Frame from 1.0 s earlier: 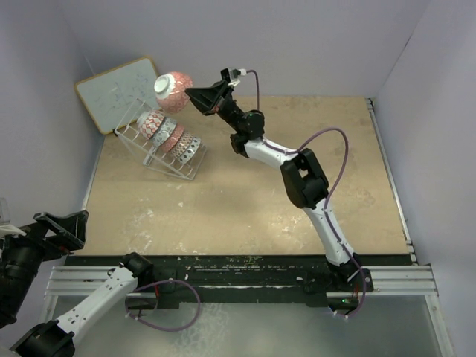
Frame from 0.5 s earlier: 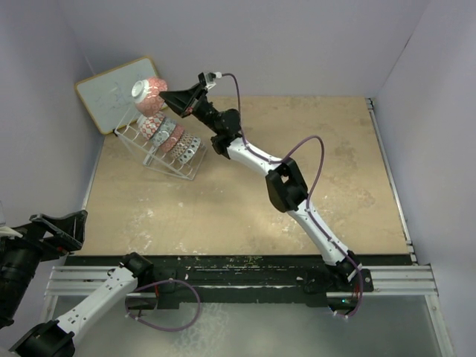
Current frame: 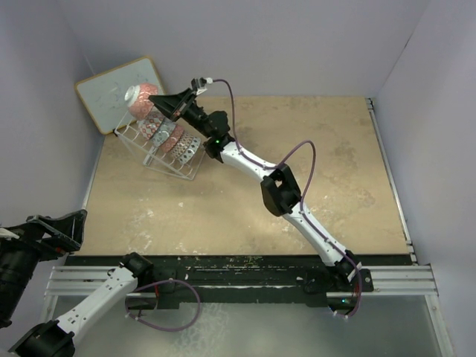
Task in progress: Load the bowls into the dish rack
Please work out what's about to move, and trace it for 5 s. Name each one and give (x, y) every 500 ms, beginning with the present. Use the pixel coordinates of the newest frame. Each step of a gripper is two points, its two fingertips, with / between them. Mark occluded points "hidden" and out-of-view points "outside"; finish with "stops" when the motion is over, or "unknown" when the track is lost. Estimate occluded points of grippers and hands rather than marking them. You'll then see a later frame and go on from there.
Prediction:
pink patterned bowl: (142, 101) (140, 108) (141, 110) (141, 111) (140, 113) (139, 115) (141, 116) stops
robot's left gripper: (49, 216)/(83, 210) (50, 216)/(84, 210) (49, 216)/(83, 211) (49, 216)/(83, 210) (47, 216)/(81, 210) (45, 218)/(79, 212) (44, 218)/(78, 213) (41, 218)/(75, 213) (40, 219)/(74, 213) (39, 219)/(73, 213) (44, 216)/(77, 210)
robot's right gripper: (148, 99)/(148, 99) (146, 107)/(146, 107) (146, 107)/(146, 107) (145, 107)/(145, 107) (144, 109)/(144, 109) (144, 110)/(144, 111) (144, 110)/(145, 111) (145, 109)/(145, 111) (144, 109)/(146, 113) (150, 113)/(151, 118) (162, 116)/(163, 121)

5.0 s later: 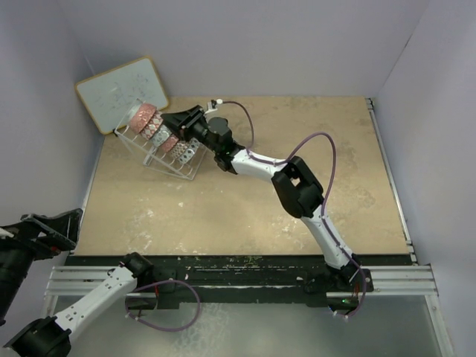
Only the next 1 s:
robot's left gripper: (46, 215)/(79, 209) (115, 186)/(148, 187) (133, 174)/(165, 172)
robot's right gripper: (162, 116)/(164, 121) (185, 118)/(188, 123) (231, 141)/(238, 144)

